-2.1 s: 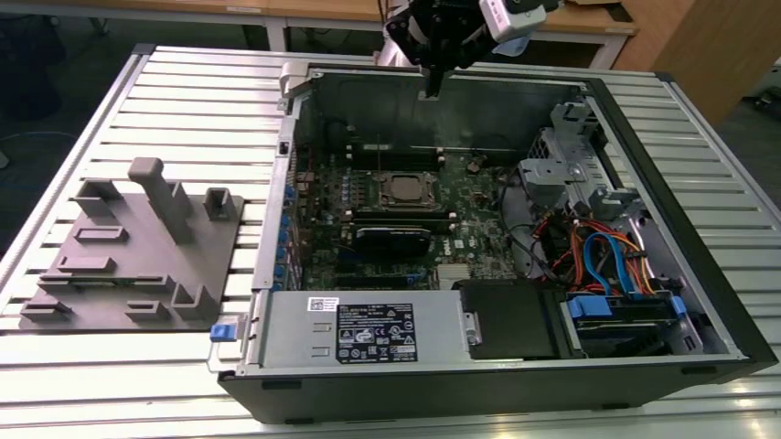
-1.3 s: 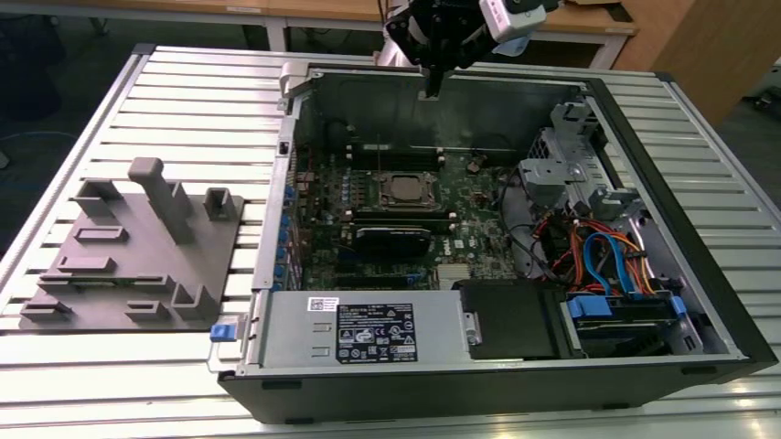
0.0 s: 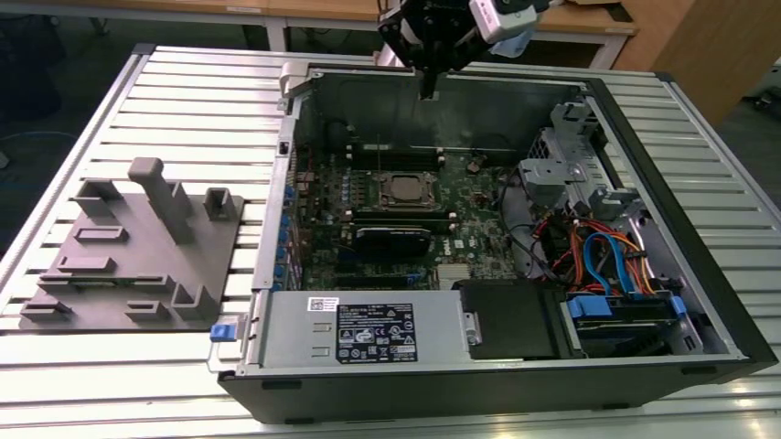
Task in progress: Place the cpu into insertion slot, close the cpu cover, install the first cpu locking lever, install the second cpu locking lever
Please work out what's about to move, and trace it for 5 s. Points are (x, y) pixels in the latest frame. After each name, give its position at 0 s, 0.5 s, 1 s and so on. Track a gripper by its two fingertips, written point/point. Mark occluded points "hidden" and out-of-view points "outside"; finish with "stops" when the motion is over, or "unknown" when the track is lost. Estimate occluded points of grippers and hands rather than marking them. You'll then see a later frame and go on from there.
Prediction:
gripper: (423, 105)/(423, 105) (422, 108)/(422, 108) (418, 112)/(417, 112) (416, 116)/(415, 116) (413, 120)/(413, 119) (412, 120)/(412, 120) (412, 120)/(412, 120) (411, 120)/(410, 120) stops

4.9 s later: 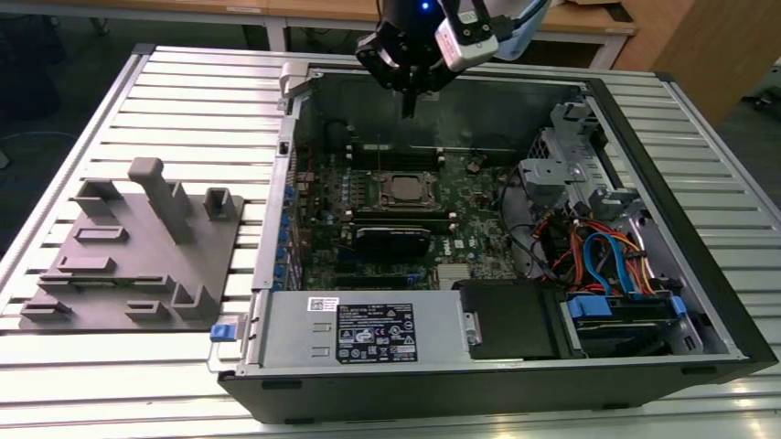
gripper: (406, 123)/(405, 123) (405, 123)/(405, 123) (405, 124)/(405, 124) (405, 127)/(404, 127) (404, 128)/(403, 128) (400, 129)/(399, 129) (398, 133)/(398, 133) (397, 139)/(396, 139) stops

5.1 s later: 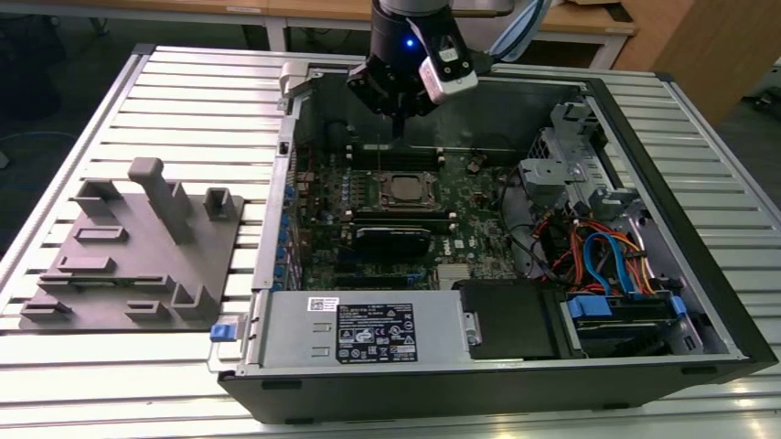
gripper: (396, 144)/(395, 144) (396, 144)/(395, 144) (396, 145)/(395, 145) (394, 146)/(394, 145) (392, 146)/(392, 146) (391, 148)/(391, 148) (388, 149)/(388, 149) (383, 152)/(383, 152) stops

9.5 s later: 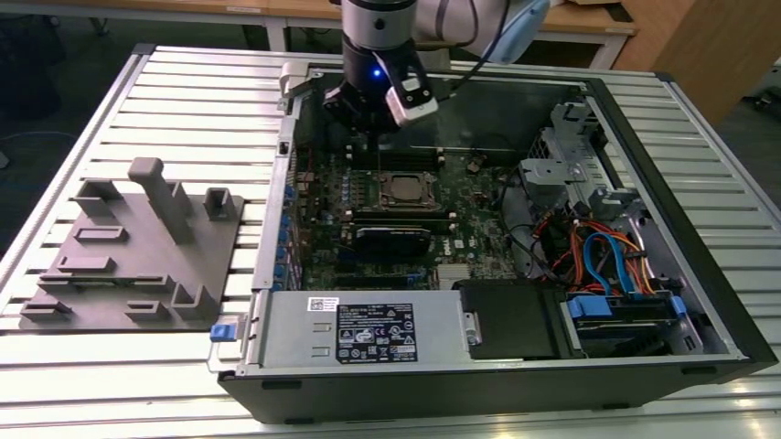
metal cpu locking lever: (378, 154) (378, 154) (378, 154) (378, 154) (381, 154) (393, 158) (402, 161) stops

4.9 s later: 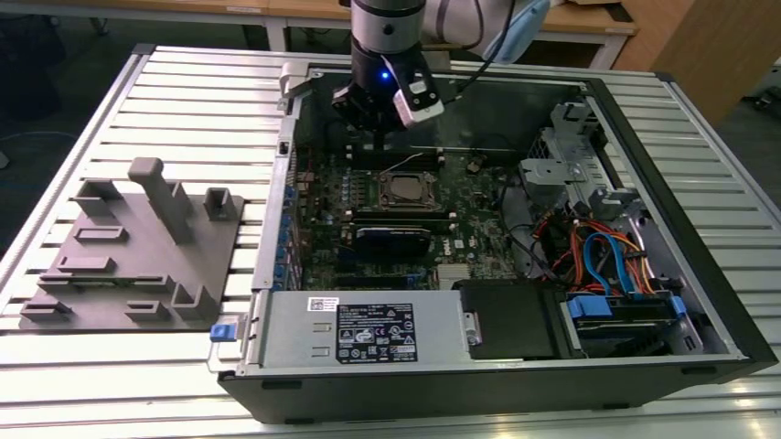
gripper: (377, 155)/(377, 155) (379, 156)/(379, 156) (383, 157)/(382, 157) (384, 159)/(384, 159) (384, 160)/(384, 160) (384, 161)/(384, 161) (384, 161)/(384, 161) (384, 161)/(384, 161) (385, 161)/(385, 161) (389, 162)/(389, 162) (392, 164)/(391, 164)

